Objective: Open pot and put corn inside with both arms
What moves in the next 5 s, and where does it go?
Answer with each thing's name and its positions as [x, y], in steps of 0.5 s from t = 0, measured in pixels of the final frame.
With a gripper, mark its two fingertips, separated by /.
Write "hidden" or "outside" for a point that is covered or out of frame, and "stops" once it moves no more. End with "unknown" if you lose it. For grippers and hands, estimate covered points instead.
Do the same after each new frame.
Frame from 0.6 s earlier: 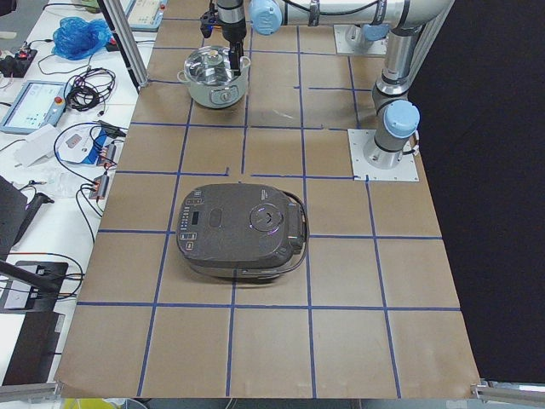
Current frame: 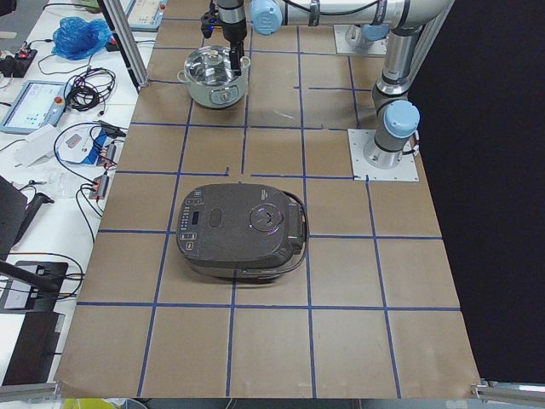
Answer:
glass pot lid: [214, 65] [214, 65] [214, 65] [214, 65] [214, 65] [214, 65] [215, 64] [216, 63] [216, 61] [208, 80] [210, 116]
left gripper: [237, 76]/[237, 69] [233, 68]/[234, 62] [229, 61]/[231, 55] [222, 60]/[225, 54] [215, 61]/[218, 56] [209, 62]/[212, 57] [211, 60]/[214, 56] [213, 58]/[215, 55] [213, 56]/[215, 52] [206, 76]/[206, 72] [208, 114]/[207, 109]

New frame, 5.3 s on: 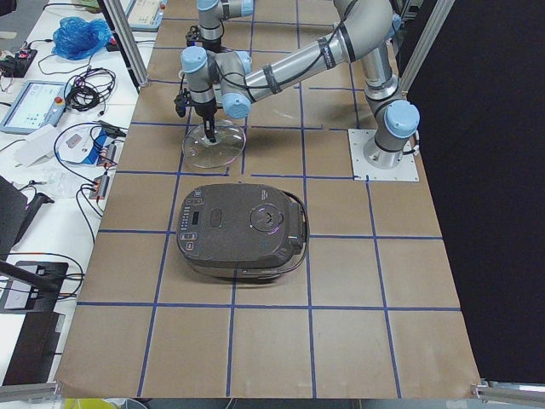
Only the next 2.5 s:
left gripper: [212, 142]/[211, 137] [212, 148]/[210, 142] [215, 133]/[214, 126] [219, 115]/[219, 107] [234, 96]/[235, 88] [251, 80]/[252, 73]
right gripper: [214, 77]/[214, 72] [218, 58]/[218, 52] outside outside outside outside

